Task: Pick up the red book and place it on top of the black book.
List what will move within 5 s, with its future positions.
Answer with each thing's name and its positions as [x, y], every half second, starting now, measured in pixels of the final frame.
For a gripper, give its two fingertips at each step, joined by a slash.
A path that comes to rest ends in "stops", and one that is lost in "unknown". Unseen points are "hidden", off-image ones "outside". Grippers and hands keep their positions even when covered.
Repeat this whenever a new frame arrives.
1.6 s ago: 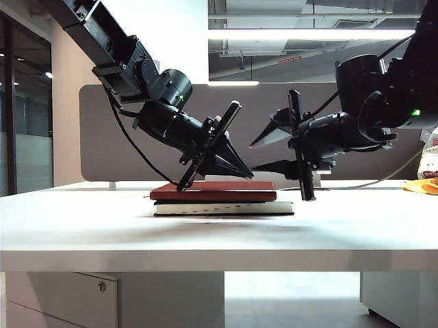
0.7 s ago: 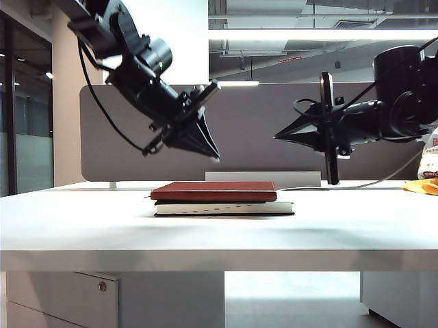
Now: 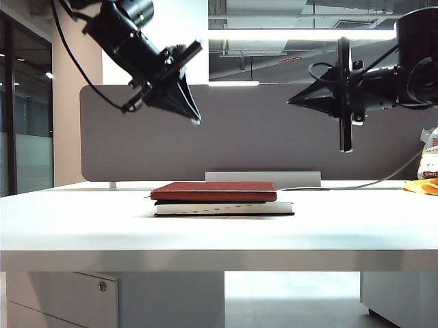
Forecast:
robot's left gripper: [198, 117]/[198, 117] [185, 81]/[185, 81] [159, 31]/[159, 31] outside outside outside outside outside outside outside outside
robot's right gripper: [290, 101]/[290, 102] [300, 65]/[300, 65] [331, 28]/[331, 29] outside outside outside outside outside [395, 5]/[395, 6] outside outside

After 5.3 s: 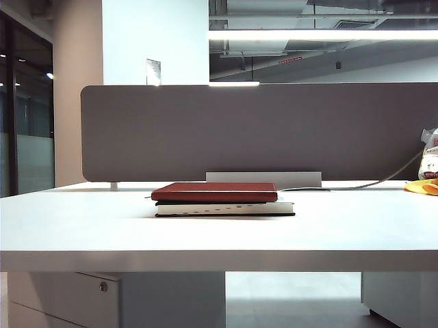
robot's right gripper: [385, 7]/[386, 7] outside outside outside outside outside stops

